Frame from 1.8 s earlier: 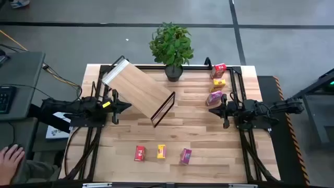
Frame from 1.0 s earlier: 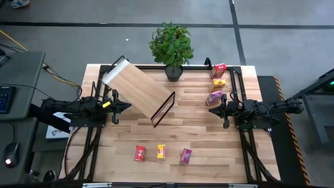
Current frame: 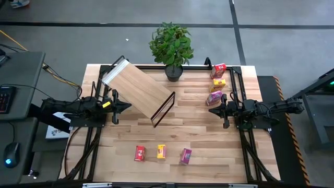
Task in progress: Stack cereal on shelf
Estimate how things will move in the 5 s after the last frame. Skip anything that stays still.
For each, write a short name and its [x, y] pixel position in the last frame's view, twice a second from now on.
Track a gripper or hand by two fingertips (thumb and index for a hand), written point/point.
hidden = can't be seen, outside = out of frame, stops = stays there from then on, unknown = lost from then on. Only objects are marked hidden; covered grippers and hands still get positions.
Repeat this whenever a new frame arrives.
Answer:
robot's left gripper: [131, 105]/[131, 105] [131, 105]/[131, 105] [131, 105]/[131, 105] [131, 105]/[131, 105] [131, 105]/[131, 105] [129, 102]/[129, 102] [132, 106]/[130, 113] [143, 132]/[139, 141] [144, 138]/[140, 146] [143, 139]/[139, 146] [144, 138]/[139, 148]

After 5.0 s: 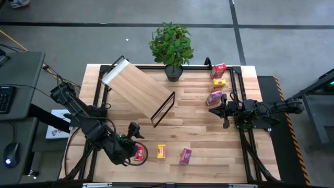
red cereal box: [139, 154] [139, 154] [139, 154] [139, 154] [139, 154] [139, 153] [139, 146] [136, 111] [133, 81] [129, 67] [128, 66]
robot's left gripper: [144, 138]/[139, 148] [142, 147]/[134, 155] [143, 149]/[133, 152] [144, 150]/[134, 151] [145, 150]/[135, 151] [144, 152]/[135, 153] [144, 153]/[137, 154] [138, 118]/[135, 125] [127, 68]/[129, 76] [124, 63]/[123, 70] [126, 60]/[122, 66]

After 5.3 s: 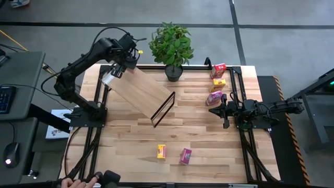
hand on the left: [101, 186]/[96, 178] [102, 185]/[97, 176] [101, 187]/[94, 183] [95, 187]/[87, 184] [99, 187]/[93, 182] [99, 186]/[92, 179] [97, 186]/[89, 178] [93, 187]/[87, 180] [90, 187]/[85, 182] outside outside
robot's left gripper: [128, 61]/[125, 67] [127, 62]/[124, 68] [128, 62]/[125, 68] [127, 64]/[124, 70] [126, 64]/[123, 70] [126, 62]/[122, 70] [124, 58]/[120, 67] [123, 55]/[120, 64] [123, 53]/[119, 62] [117, 52]/[115, 63] [119, 50]/[118, 61]

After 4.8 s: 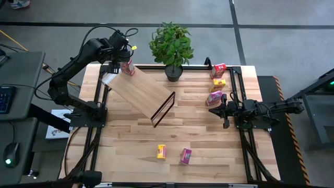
robot's left gripper: [118, 50]/[118, 61] [116, 48]/[115, 58] [116, 45]/[120, 57] [147, 88]/[145, 100] [144, 112]/[140, 126] [141, 120]/[137, 133] [140, 117]/[137, 130] stops
robot's right gripper: [208, 110]/[208, 110] [208, 110]/[208, 110] [208, 110]/[208, 110] [208, 110]/[208, 110] [208, 110]/[208, 110] [212, 102]/[212, 102] [218, 81]/[218, 81] [218, 66]/[225, 67] [219, 65]/[225, 70] [216, 62]/[221, 68] [217, 60]/[222, 66]

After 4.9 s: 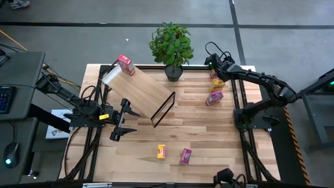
robot's right gripper: [216, 61]/[221, 67] [216, 61]/[221, 66] [217, 60]/[224, 66] [212, 62]/[219, 68] [221, 60]/[228, 68] [219, 63]/[224, 71] [219, 61]/[224, 70] [220, 60]/[224, 69] [219, 63]/[223, 72] stops

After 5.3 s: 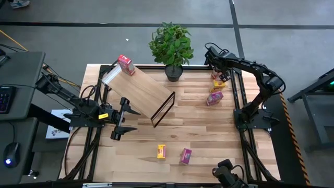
robot's right gripper: [216, 66]/[221, 74] [220, 64]/[225, 72] [218, 60]/[226, 65] [213, 63]/[222, 65] [215, 68]/[225, 68] [210, 69]/[219, 65] [215, 70]/[225, 67] [214, 70]/[224, 69] [210, 72]/[220, 72] [209, 69]/[219, 68] [213, 66]/[223, 67]

